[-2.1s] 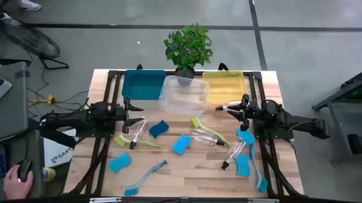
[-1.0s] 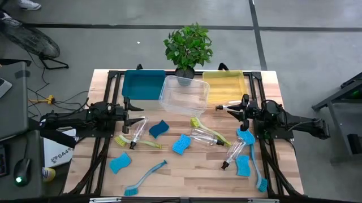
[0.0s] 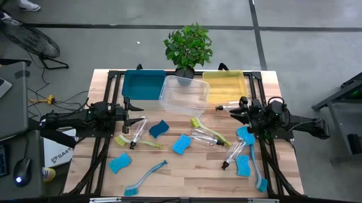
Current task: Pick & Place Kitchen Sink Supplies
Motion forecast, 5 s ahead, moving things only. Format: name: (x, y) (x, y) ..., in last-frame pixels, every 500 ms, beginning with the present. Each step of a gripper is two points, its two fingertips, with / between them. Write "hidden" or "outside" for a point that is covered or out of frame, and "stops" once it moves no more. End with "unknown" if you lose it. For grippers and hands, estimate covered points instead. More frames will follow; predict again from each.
robot's right gripper: (230, 114)/(229, 111) (229, 108)/(229, 105) (228, 108)/(229, 105) (220, 112)/(222, 103) (221, 116)/(222, 106) (224, 114)/(225, 105) (222, 111)/(222, 101) (223, 113)/(224, 103) stops

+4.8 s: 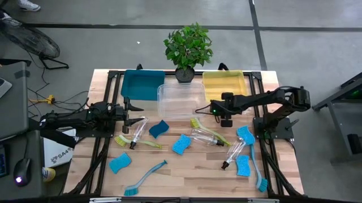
clear pump bottle: (235, 109) (238, 107) (239, 104) (228, 99) (218, 95) (213, 92) (206, 92) (200, 91) (197, 92) stops
robot's right gripper: (224, 112)/(224, 107) (224, 108)/(225, 103) (223, 101)/(225, 96) (218, 95)/(221, 91) (213, 91)/(215, 87) (211, 87)/(213, 82) (203, 87)/(205, 82) (197, 85)/(200, 80) (193, 85)/(195, 81) stops

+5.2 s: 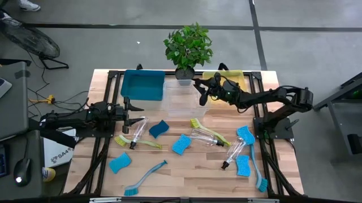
robot's right gripper: (194, 85)/(196, 81) (194, 86)/(197, 82) (193, 86)/(196, 83) (193, 87)/(196, 82) (194, 85)/(198, 80) (203, 85)/(207, 79) (209, 93)/(212, 86) (213, 104)/(216, 97) (215, 117)/(217, 109) (213, 132)/(215, 125) (217, 141)/(219, 134)

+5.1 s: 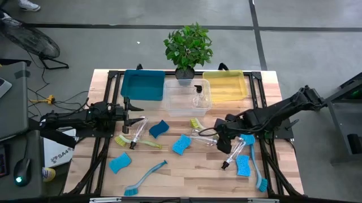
blue sponge: (243, 166) (243, 166) (243, 166) (243, 166) (243, 166) (246, 167) (248, 167) stops
robot's right gripper: (217, 142)/(220, 135) (222, 146)/(224, 138) (223, 147)/(226, 140) (221, 150)/(225, 142) (220, 151)/(225, 142) (220, 149)/(225, 140) (218, 148)/(222, 139) (216, 149)/(220, 139) (217, 147)/(220, 140) stops

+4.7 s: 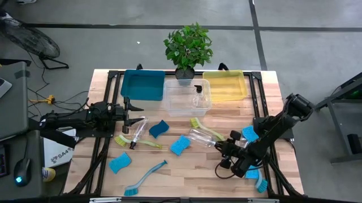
clear pump bottle: (204, 139) (202, 137) (200, 126) (196, 106) (194, 92) (192, 92) (193, 94) (192, 96) (190, 99) (188, 101) (187, 103)
robot's right gripper: (216, 147)/(217, 142) (214, 144)/(215, 140) (214, 129)/(215, 123) (216, 104)/(217, 99) (210, 96)/(211, 90) (203, 96)/(201, 90) (203, 95)/(200, 90) (203, 93)/(200, 89) (203, 92)/(198, 89) (201, 92)/(196, 90) (200, 93)/(195, 91)

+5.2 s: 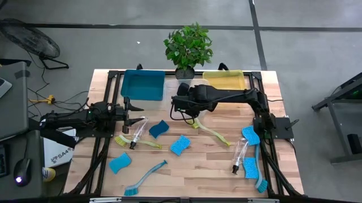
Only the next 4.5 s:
robot's right gripper: (199, 95)/(194, 92) (198, 95)/(194, 93) (199, 96)/(193, 93) (199, 97)/(194, 94) (197, 99)/(193, 95) (196, 103)/(194, 99) (204, 109)/(204, 103) (208, 117)/(209, 111) (221, 130)/(222, 125) (222, 140)/(224, 135)

